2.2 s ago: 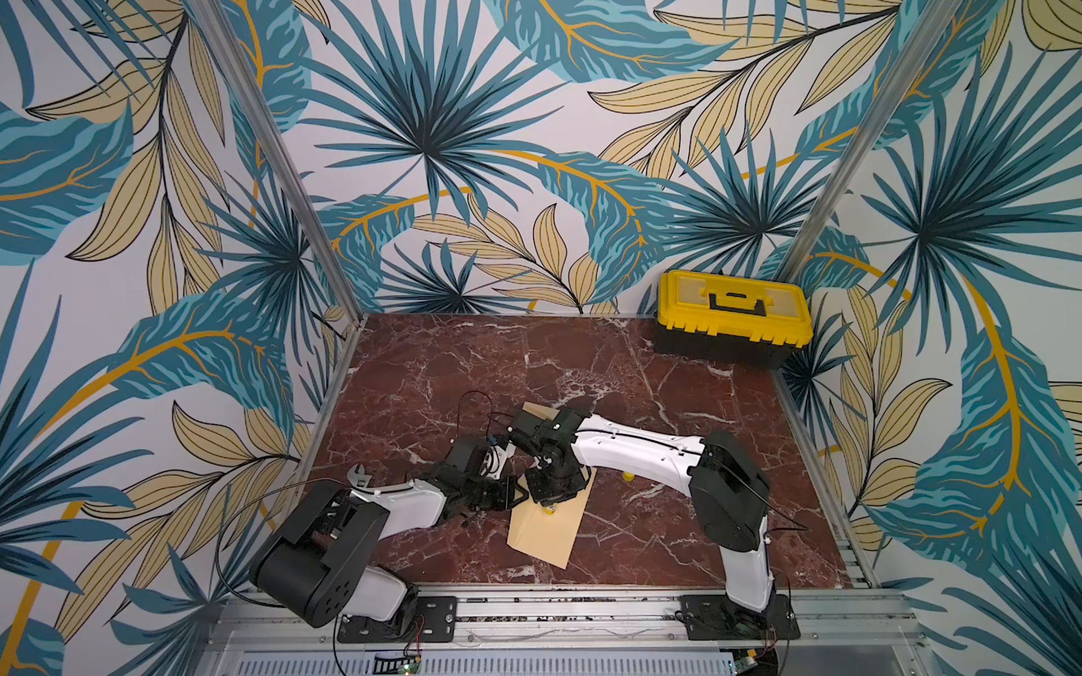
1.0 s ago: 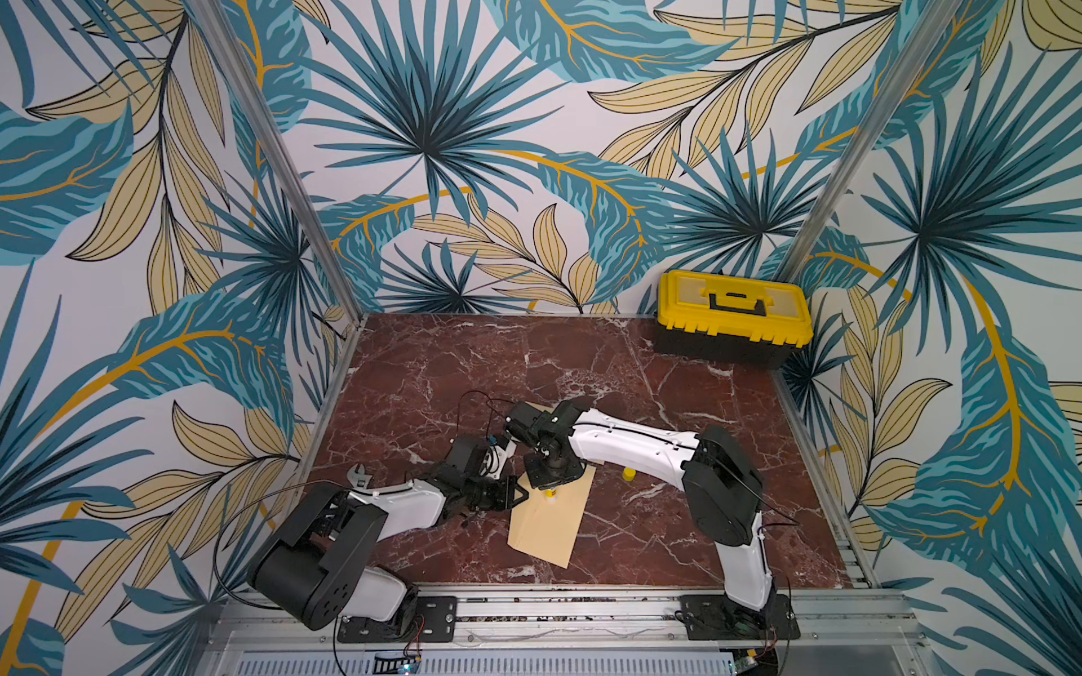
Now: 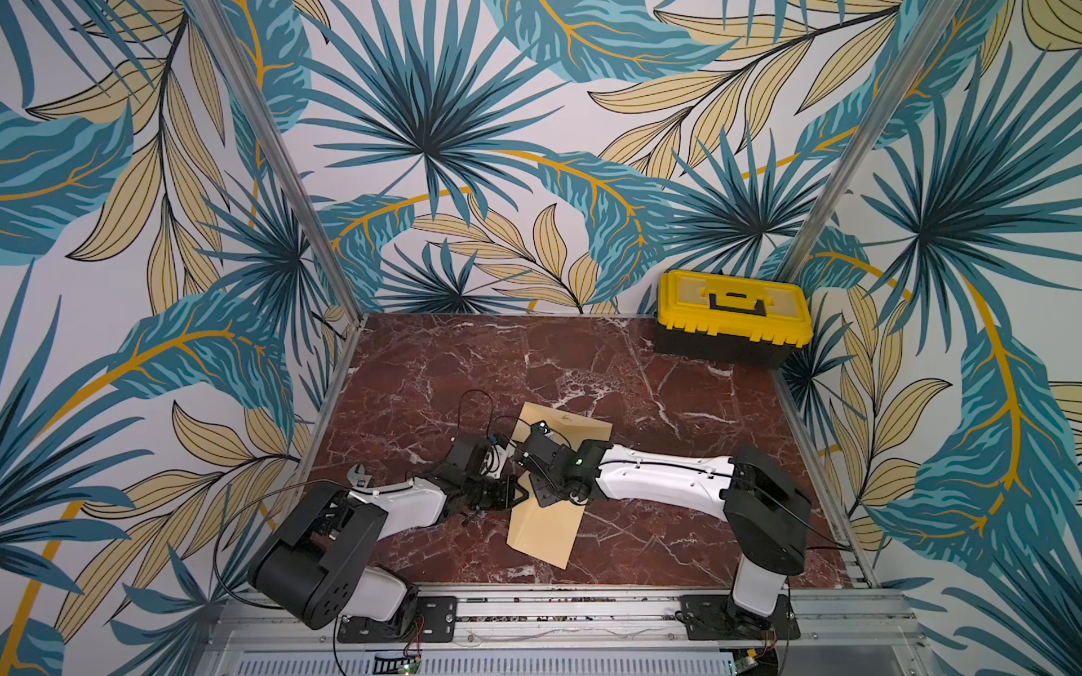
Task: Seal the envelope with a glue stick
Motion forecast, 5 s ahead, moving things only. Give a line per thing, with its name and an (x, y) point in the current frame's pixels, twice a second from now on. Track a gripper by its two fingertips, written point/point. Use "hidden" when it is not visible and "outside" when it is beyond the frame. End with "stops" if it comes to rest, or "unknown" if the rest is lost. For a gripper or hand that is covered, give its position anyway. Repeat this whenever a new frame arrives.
robot's left gripper: (526, 496)/(527, 495) (525, 496)/(526, 496) (525, 496)/(526, 496) (525, 496)/(526, 496) (525, 495)/(526, 495) (522, 492)/(524, 492) (510, 477)/(526, 479) (509, 480)/(521, 481) (509, 475)/(520, 477) (525, 491)/(529, 492) (547, 500)/(549, 500)
robot's right gripper: (545, 484)/(555, 480) (544, 495)/(553, 490) (538, 486)/(547, 482) (550, 490)/(559, 486) (553, 494)/(563, 490) (560, 486)/(570, 482) (585, 453)/(596, 451) stops

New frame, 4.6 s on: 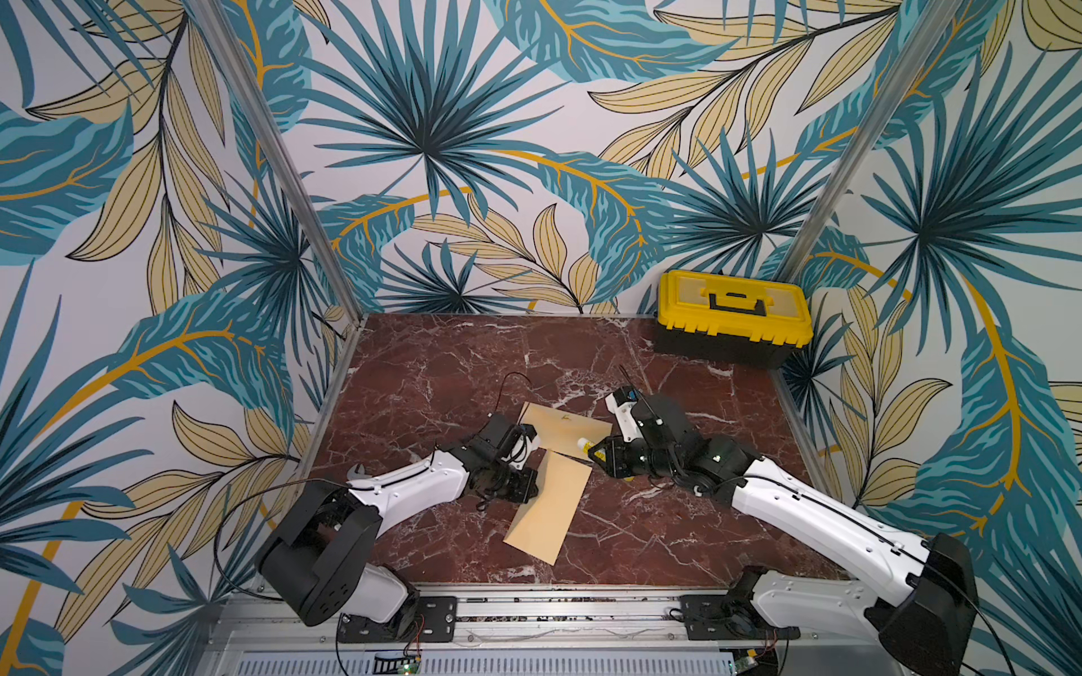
yellow glue stick: (595, 453) (597, 455) (600, 456) (602, 457) (604, 458) (607, 456) (624, 448) (635, 443) stops
robot's left gripper: (534, 492)/(537, 493) (552, 498)/(554, 499) (555, 490)/(557, 490) (561, 495)/(561, 495) (559, 495)/(559, 495) (559, 496)/(560, 496) (559, 497)/(559, 497) (549, 501)/(549, 501) (544, 508)/(545, 509) stops
robot's right gripper: (590, 454)/(599, 452) (592, 459)/(601, 458) (594, 457)/(603, 456) (600, 458)/(609, 457) (600, 460)/(609, 459) (600, 460)/(609, 459) (609, 454)/(618, 453) (631, 444)/(641, 443) stops

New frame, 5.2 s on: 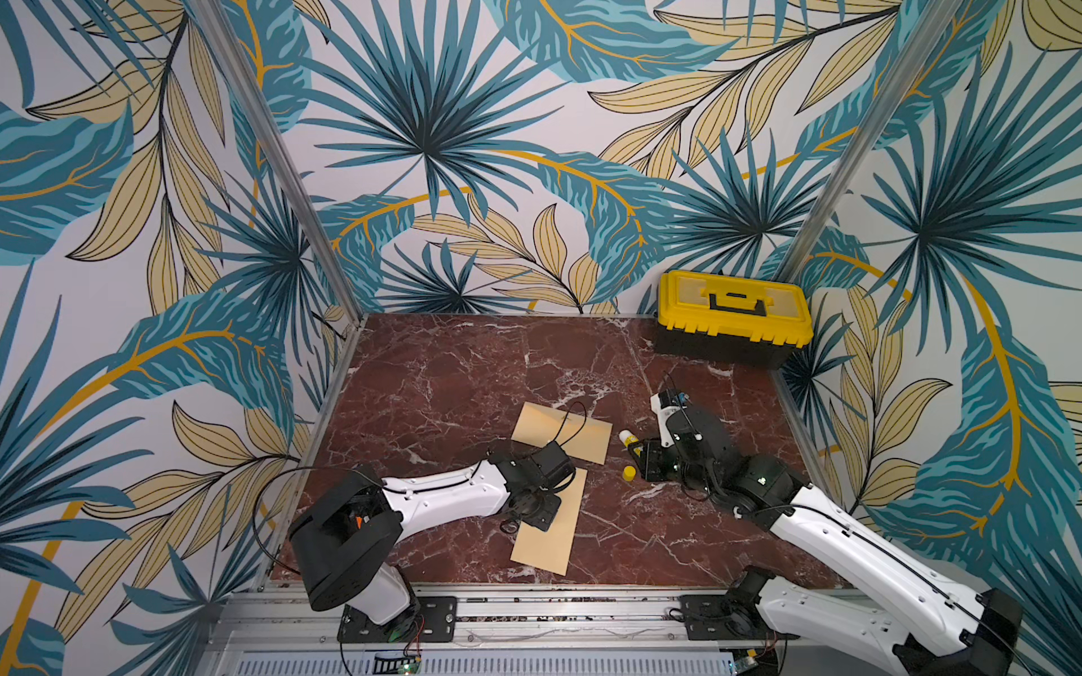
yellow glue stick: (634, 446) (634, 447) (636, 448) (639, 450) (639, 450) (639, 450) (642, 451) (645, 448) (651, 444) (659, 439) (665, 437)
robot's left gripper: (539, 513)/(540, 513) (545, 521)/(546, 521) (551, 513)/(551, 513) (552, 511)/(553, 511) (552, 496)/(552, 497) (550, 495)/(551, 496) (550, 491)/(551, 492) (550, 485)/(556, 488) (563, 445)/(574, 450) (562, 423)/(569, 443) (566, 414)/(567, 433)
robot's right gripper: (630, 448)/(640, 448) (629, 449)/(639, 449) (632, 451)/(642, 451) (635, 452)/(645, 452) (635, 452)/(645, 452) (635, 452)/(645, 452) (637, 453)/(647, 453) (640, 453)/(650, 453) (642, 439)/(651, 439) (653, 435)/(663, 435) (663, 440)/(673, 440)

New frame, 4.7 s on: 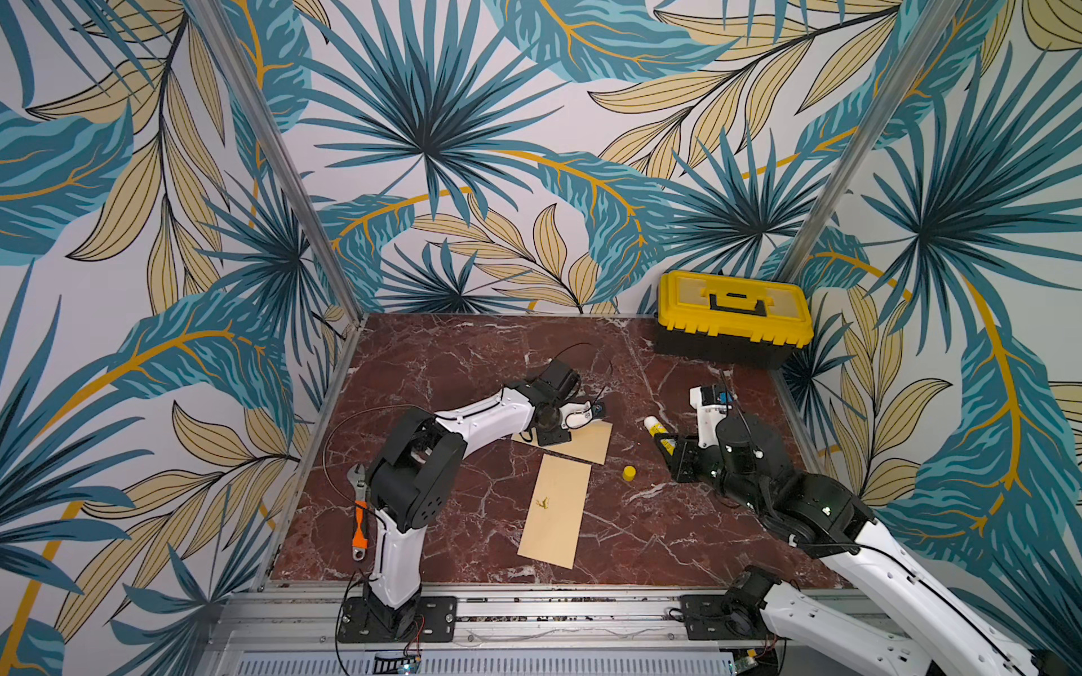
yellow glue stick: (663, 438) (666, 437) (669, 436) (667, 434) (657, 430) (647, 426) (608, 434) (568, 441) hidden hidden hidden
plain tan envelope: (563, 433) (560, 427) (556, 422) (550, 432) (539, 463) (527, 495) (526, 496) (524, 498) (533, 495) (538, 499) (522, 497)
robot's left gripper: (560, 418)/(564, 439) (567, 410)/(567, 422) (567, 399)/(567, 400) (528, 397)/(528, 397) (485, 446)/(486, 446) (510, 483)/(511, 483) (510, 483)/(510, 483) (497, 494)/(497, 494) (506, 490)/(506, 490) (512, 486)/(515, 486) (503, 459)/(515, 460)
robot's right gripper: (656, 437)/(666, 438) (666, 440)/(677, 441) (669, 438)/(679, 438) (659, 434)/(670, 434) (645, 430)/(656, 429) (642, 428)/(652, 427) (619, 429)/(629, 428) (569, 438)/(579, 436) (539, 458)/(549, 457) (549, 485)/(559, 484) (544, 465)/(555, 464)

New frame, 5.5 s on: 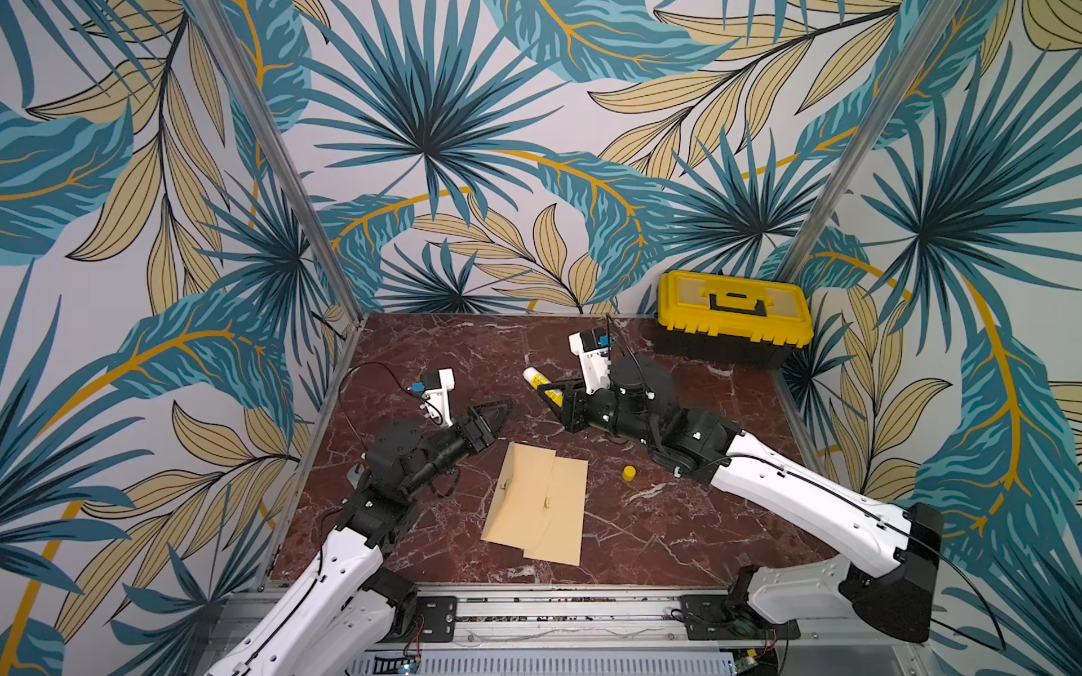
yellow glue stick: (544, 389) (522, 380) (520, 381) (518, 382) (515, 381) (512, 380) (512, 380) (514, 380) (521, 378) (545, 373) (548, 411)
robot's left gripper: (503, 407)/(512, 401) (509, 375)/(508, 366) (518, 370)/(517, 365) (516, 367)/(515, 362) (509, 362)/(507, 357) (508, 363)/(505, 358) (507, 363)/(505, 358) (507, 363)/(505, 358) (505, 370)/(501, 361) (462, 398)/(473, 389) (488, 480)/(506, 476)
robot's right gripper: (539, 390)/(548, 387) (514, 383)/(522, 377) (512, 390)/(520, 381) (511, 388)/(520, 378) (509, 395)/(520, 383) (508, 395)/(520, 380) (510, 392)/(525, 376) (511, 390)/(523, 376) (514, 391)/(522, 382) (547, 370)/(558, 366) (549, 425)/(561, 422)

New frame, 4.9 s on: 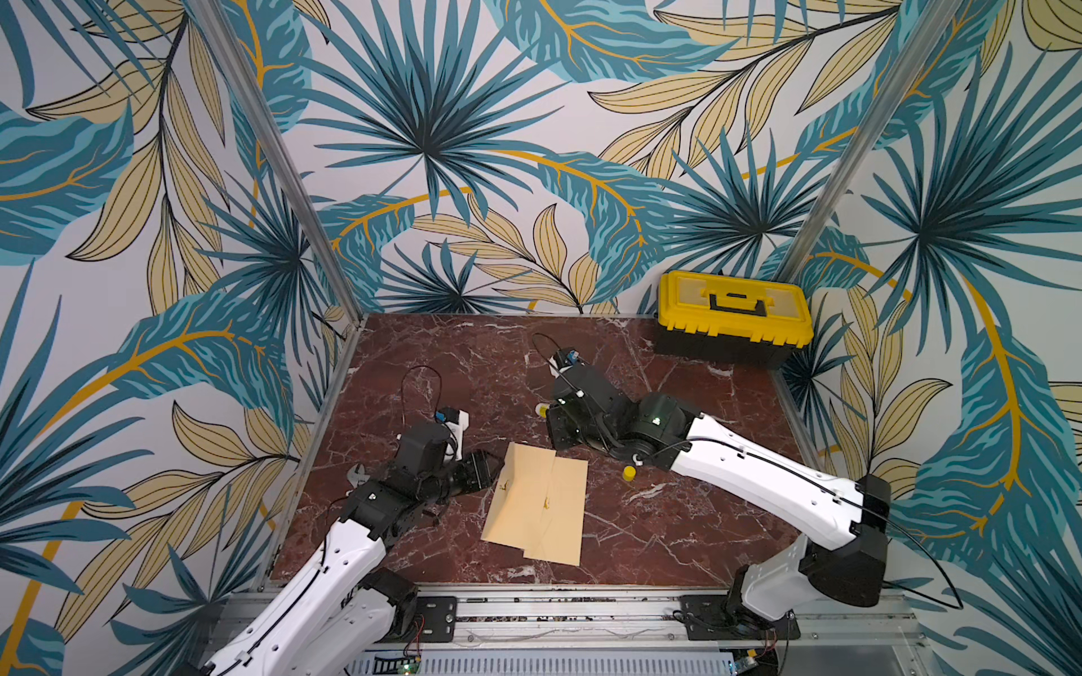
yellow glue stick: (548, 411) hidden hidden (531, 463) (534, 464) (533, 463) (524, 463) (521, 467) (545, 462) stops
plain tan envelope: (521, 497) (521, 497) (515, 498) (512, 499) (510, 499) (508, 499) (493, 497) stops
robot's left gripper: (486, 465)/(503, 461) (491, 500)/(513, 500) (491, 502)/(503, 502) (480, 506)/(499, 505) (473, 507)/(495, 505) (477, 509)/(485, 507) (476, 513)/(484, 510) (461, 518)/(479, 511) (455, 508)/(484, 498) (449, 519)/(473, 511) (467, 513)/(469, 512)
robot's right gripper: (549, 415)/(560, 411) (546, 443)/(557, 441) (532, 454)/(543, 451) (529, 462)/(540, 460) (533, 467)/(544, 465) (531, 464)/(542, 462) (525, 462)/(536, 459) (515, 467)/(526, 464) (545, 463)/(556, 461) stops

